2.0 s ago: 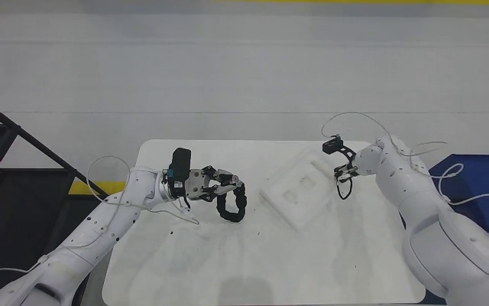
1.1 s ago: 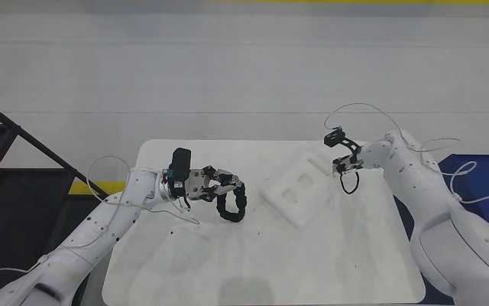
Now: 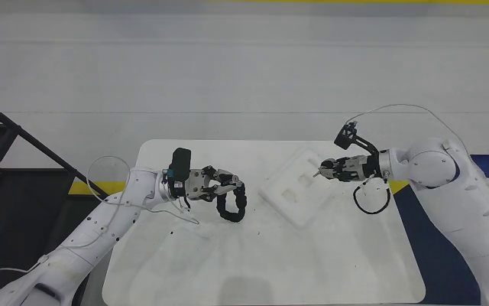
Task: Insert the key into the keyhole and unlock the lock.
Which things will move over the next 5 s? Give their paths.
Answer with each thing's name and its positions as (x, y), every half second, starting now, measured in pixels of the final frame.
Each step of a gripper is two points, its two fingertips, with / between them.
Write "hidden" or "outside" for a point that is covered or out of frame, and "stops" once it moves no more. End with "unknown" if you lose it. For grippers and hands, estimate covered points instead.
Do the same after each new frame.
black sleeved chain lock: (231, 203) (231, 203) (231, 203) (245, 204) stops
small silver key: (319, 173) (314, 190) (313, 192) (292, 193) (277, 197) (272, 196) (262, 194) (262, 190) stops
robot's left gripper: (237, 180)/(237, 182) (237, 180)/(237, 182) (237, 180)/(237, 182) (250, 185)/(251, 187) (253, 186)/(254, 189) stops
robot's right gripper: (319, 173)/(320, 173) (317, 191)/(317, 191) (316, 193)/(316, 192) (296, 191)/(297, 191) (279, 197)/(279, 197) (276, 196)/(276, 195) (263, 195)/(263, 195) (264, 187)/(264, 187) stops

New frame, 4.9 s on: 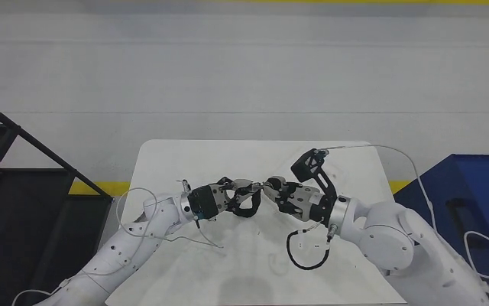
black sleeved chain lock: (248, 202) (248, 202) (248, 203) (247, 203) (245, 202) (245, 203) (241, 211) (242, 216) stops
small silver key: (261, 187) (259, 188) (258, 188) (256, 187) (255, 186) (255, 186) (252, 190) (257, 199) stops
robot's left gripper: (254, 184)/(255, 187) (253, 185)/(254, 188) (253, 187)/(254, 190) (253, 187)/(254, 190) (252, 185)/(253, 187) (251, 185)/(252, 187) (245, 189)/(245, 192) (247, 198)/(247, 201) stops
robot's right gripper: (262, 188)/(263, 188) (261, 189)/(261, 189) (260, 188)/(260, 188) (259, 187)/(259, 187) (257, 187)/(258, 187) (255, 187)/(258, 185) (268, 227)/(284, 175) (272, 243)/(279, 184) (271, 243)/(275, 181) (258, 225)/(258, 185) (259, 205)/(259, 192)

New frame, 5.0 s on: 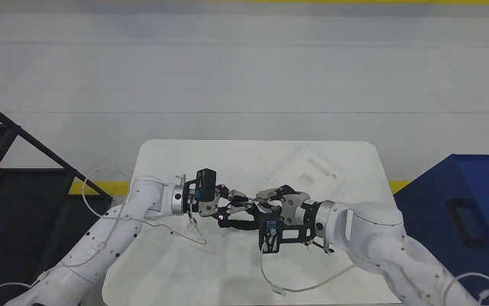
black sleeved chain lock: (242, 218) (242, 218) (241, 219) (241, 219) (241, 224) (238, 227) stops
small silver key: (259, 202) (255, 205) (251, 204) (249, 203) (248, 200) (243, 207) (241, 202) stops
robot's left gripper: (249, 201)/(249, 204) (248, 201)/(248, 204) (247, 201)/(247, 203) (247, 201)/(247, 204) (241, 199)/(241, 201) (228, 208)/(228, 210) (228, 181)/(232, 220) (222, 145)/(228, 189) (203, 116)/(209, 164) (203, 116)/(209, 164) (204, 100)/(212, 148)
robot's right gripper: (259, 205)/(259, 192) (258, 204)/(258, 203) (249, 209)/(249, 208) (246, 206)/(246, 205) (251, 224)/(259, 181) (263, 233)/(273, 178) (269, 230)/(278, 179) (277, 204)/(281, 155) (282, 183)/(285, 133) (282, 183)/(285, 133) (289, 174)/(290, 128)

